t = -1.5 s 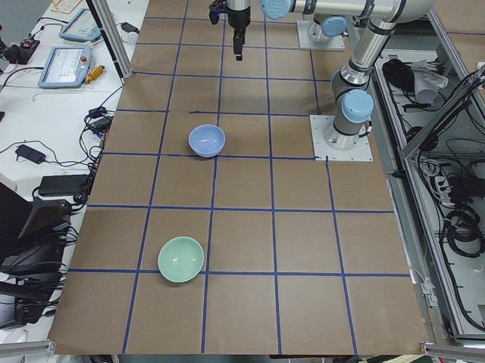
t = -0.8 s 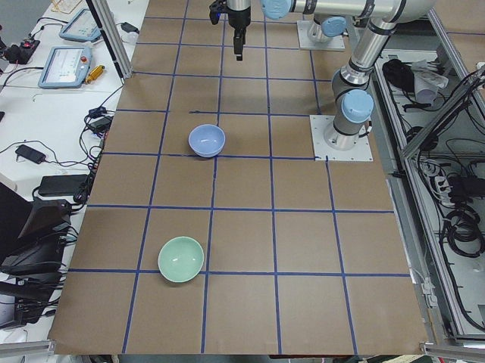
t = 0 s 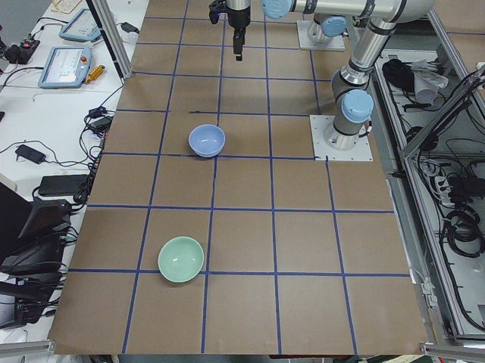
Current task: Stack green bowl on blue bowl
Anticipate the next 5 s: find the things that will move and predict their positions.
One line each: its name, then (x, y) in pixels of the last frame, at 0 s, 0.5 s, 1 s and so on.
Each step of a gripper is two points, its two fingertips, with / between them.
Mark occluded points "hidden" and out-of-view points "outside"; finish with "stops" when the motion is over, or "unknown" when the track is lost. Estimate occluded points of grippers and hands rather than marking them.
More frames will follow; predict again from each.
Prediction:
robot's left gripper: (239, 61)/(242, 46) (240, 61)/(242, 46) (239, 64)/(243, 49) (230, 73)/(238, 58) (221, 89)/(233, 73) (210, 112)/(227, 98) (204, 136)/(224, 123) (202, 161)/(224, 149) (200, 184)/(223, 172) (195, 203)/(219, 192) (189, 221)/(214, 212)

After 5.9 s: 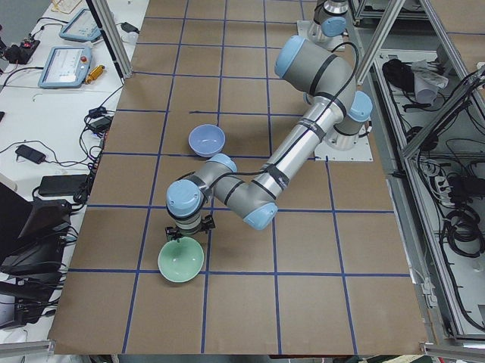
green bowl: (180, 259) (180, 259) (180, 259) (180, 259) (180, 259) (180, 260) (178, 262) (177, 263) (176, 262) (174, 244) (172, 227)
robot's left gripper: (180, 239)/(205, 231) (180, 246)/(205, 238) (181, 252)/(205, 244) (183, 257)/(207, 248) (184, 260)/(208, 251) (186, 262)/(207, 253) (194, 259)/(201, 257) (197, 258)/(200, 257) (197, 258)/(200, 257) (198, 255)/(201, 254) (198, 237)/(200, 236)

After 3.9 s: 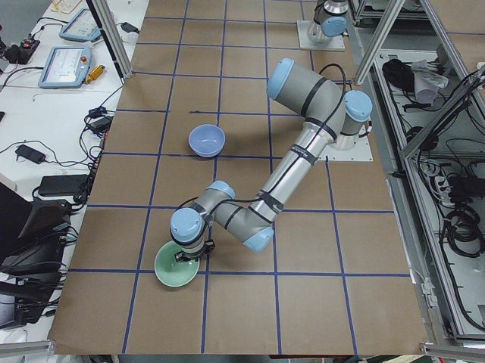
green bowl: (177, 264) (174, 246) (172, 229) (172, 209) (179, 178) (187, 148) (193, 120) (196, 124) (201, 130) (205, 135) (207, 137)
robot's left gripper: (197, 259)/(200, 257) (198, 256)/(200, 255) (199, 240)/(200, 239) (191, 200)/(192, 200) (185, 151)/(186, 150) (195, 115)/(196, 115) (210, 113)/(211, 112) (212, 119)/(213, 118) (216, 125)/(217, 124) (215, 127)/(220, 123) (211, 120)/(223, 110)

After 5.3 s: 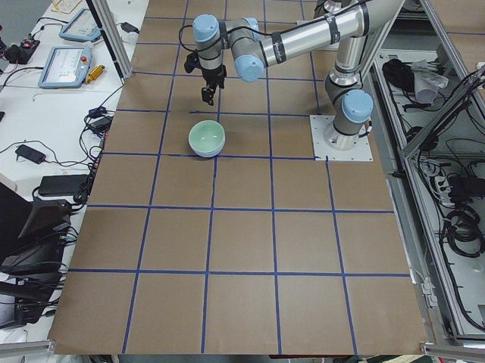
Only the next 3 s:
robot's left gripper: (212, 106)/(222, 91) (220, 81)/(224, 65) (231, 68)/(232, 52) (238, 62)/(240, 47) stops

